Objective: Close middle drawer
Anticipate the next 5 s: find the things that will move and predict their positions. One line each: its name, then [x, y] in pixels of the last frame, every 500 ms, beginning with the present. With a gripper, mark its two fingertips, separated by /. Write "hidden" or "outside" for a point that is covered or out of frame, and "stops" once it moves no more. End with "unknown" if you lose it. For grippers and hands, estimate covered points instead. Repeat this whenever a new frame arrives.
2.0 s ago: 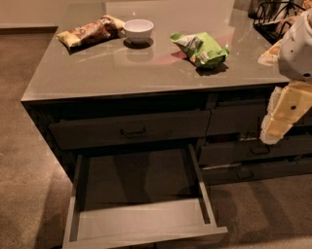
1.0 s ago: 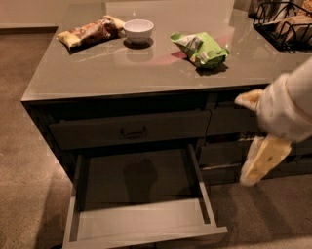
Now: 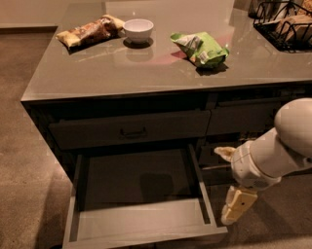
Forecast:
grey drawer with metal handle: [141, 198] [141, 198] [141, 198] [141, 198] [141, 198] [141, 198] [141, 198] [140, 192] [139, 186] [138, 179] [137, 172]
robot gripper: [215, 150]/[226, 222] [205, 161]/[214, 229] [195, 172]/[203, 237] [186, 183]/[194, 243] [181, 195]/[191, 247] [176, 205]/[187, 247] [173, 212]/[180, 247] [174, 202]/[181, 235] [175, 190]/[181, 225] [176, 177]/[182, 217] [177, 164]/[182, 209]

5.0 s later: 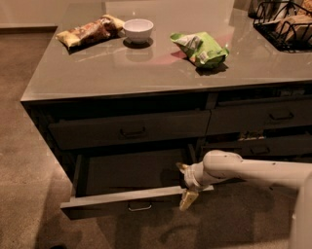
grey drawer with metal handle: [137, 172] [137, 172] [137, 172] [137, 172] [137, 172] [137, 172] [137, 172] [137, 171] [137, 171] [136, 165] [136, 160]
robot gripper: [177, 164]/[182, 209] [179, 168]/[182, 210] [179, 194]/[180, 219] [178, 213]/[178, 222] [177, 221]/[177, 224] [171, 221]/[171, 225] [164, 220]/[164, 224] [165, 215]/[165, 218] [165, 210]/[165, 213] [167, 200]/[167, 203] [169, 190]/[169, 193]

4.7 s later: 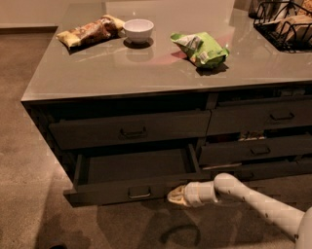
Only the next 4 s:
grey drawer with metal handle: [136, 163] [135, 159] [135, 157] [135, 156] [135, 153] [134, 149] [134, 145] stops
robot gripper: [168, 196]/[168, 199] [169, 187]/[169, 190] [170, 184]/[170, 187] [168, 181]/[168, 184] [167, 177]/[167, 180] [165, 173]/[165, 175] [163, 168]/[163, 170] [165, 167]/[165, 169] [166, 171]/[166, 173]

